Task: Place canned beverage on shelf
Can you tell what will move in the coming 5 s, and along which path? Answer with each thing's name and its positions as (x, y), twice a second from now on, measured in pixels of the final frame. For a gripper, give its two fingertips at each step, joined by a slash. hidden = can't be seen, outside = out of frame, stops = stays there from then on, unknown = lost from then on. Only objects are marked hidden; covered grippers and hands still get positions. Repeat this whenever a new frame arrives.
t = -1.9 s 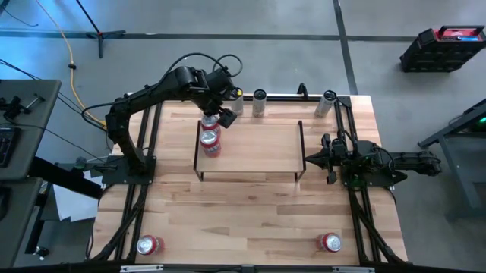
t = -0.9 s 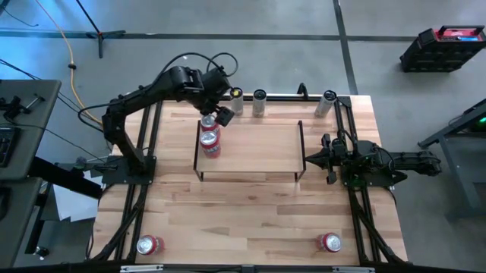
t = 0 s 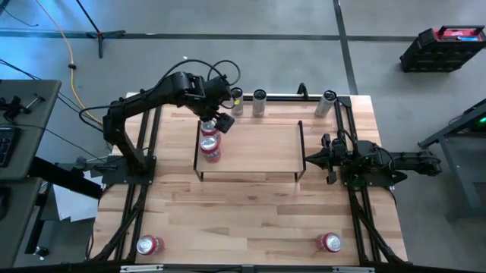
robot's left gripper: (213, 118)/(225, 126) (213, 122)/(225, 131) (215, 113)/(227, 121) (233, 121)/(239, 133) (238, 143)/(239, 161) (229, 137)/(228, 153) (225, 130)/(225, 146) (222, 128)/(223, 144) (222, 124)/(224, 139) (219, 116)/(221, 131) (217, 123)/(218, 140)

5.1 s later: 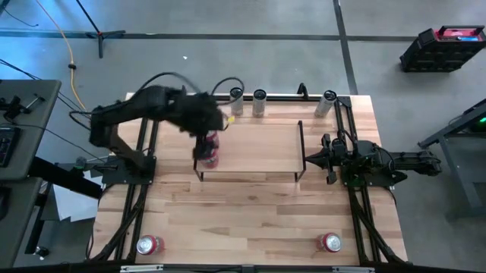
robot's left gripper: (218, 130)/(218, 147) (215, 182)/(209, 202) (211, 179)/(209, 198) (208, 163)/(209, 181) (206, 160)/(207, 177) (205, 158)/(207, 176) (205, 159)/(207, 177) (206, 157)/(209, 175) (205, 154)/(208, 172) (205, 161)/(207, 179) (193, 213)/(188, 234)

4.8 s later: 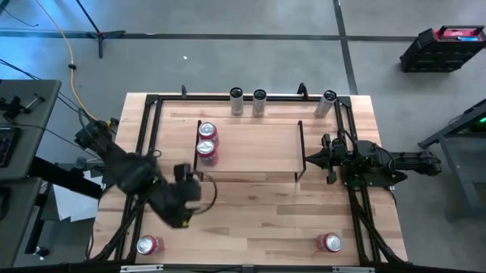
robot's left gripper: (201, 187)/(201, 206) (184, 239)/(174, 261) (161, 250)/(151, 271) (147, 230)/(149, 251) (139, 228)/(152, 242) (139, 235)/(153, 248) (139, 237)/(154, 248) (141, 240)/(154, 252) (148, 237)/(156, 251) (177, 224)/(174, 241) (185, 216)/(179, 234)

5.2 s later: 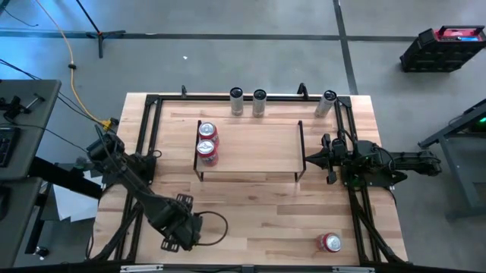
robot's left gripper: (186, 215)/(180, 234) (190, 218)/(184, 236) (185, 218)/(181, 237) (182, 216)/(178, 238) (169, 206)/(171, 228) (167, 200)/(172, 221) (177, 209)/(181, 230) (177, 212)/(182, 234) (180, 211)/(188, 231) (180, 213)/(189, 232) (179, 214)/(188, 234)

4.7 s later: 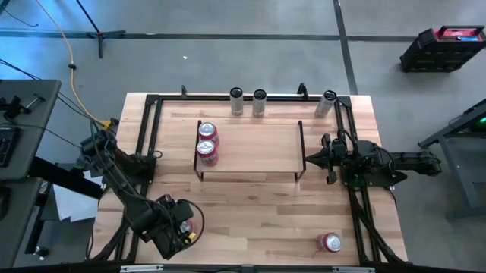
robot's left gripper: (179, 212)/(188, 232) (179, 216)/(189, 236) (179, 220)/(189, 239) (183, 219)/(191, 234) (181, 221)/(188, 235) (181, 221)/(189, 237) (182, 222)/(190, 235) (182, 221)/(187, 236) (187, 218)/(192, 233) (190, 217)/(191, 233) (194, 217)/(196, 234)

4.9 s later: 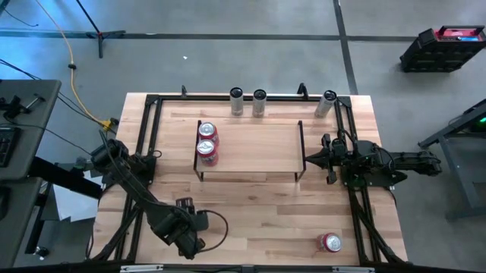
red soda can: hidden hidden hidden (229, 221) (243, 155) (242, 116) (240, 110) (238, 112) (237, 113) (235, 120) (234, 128)
robot's left gripper: (194, 217)/(195, 234) (199, 219)/(200, 235) (208, 224)/(208, 242) (232, 214)/(229, 235) (241, 142)/(240, 161) (238, 100)/(241, 117) (235, 94)/(238, 109) (236, 105)/(237, 120) (234, 104)/(235, 120) (229, 109)/(230, 124) (232, 117)/(232, 132)

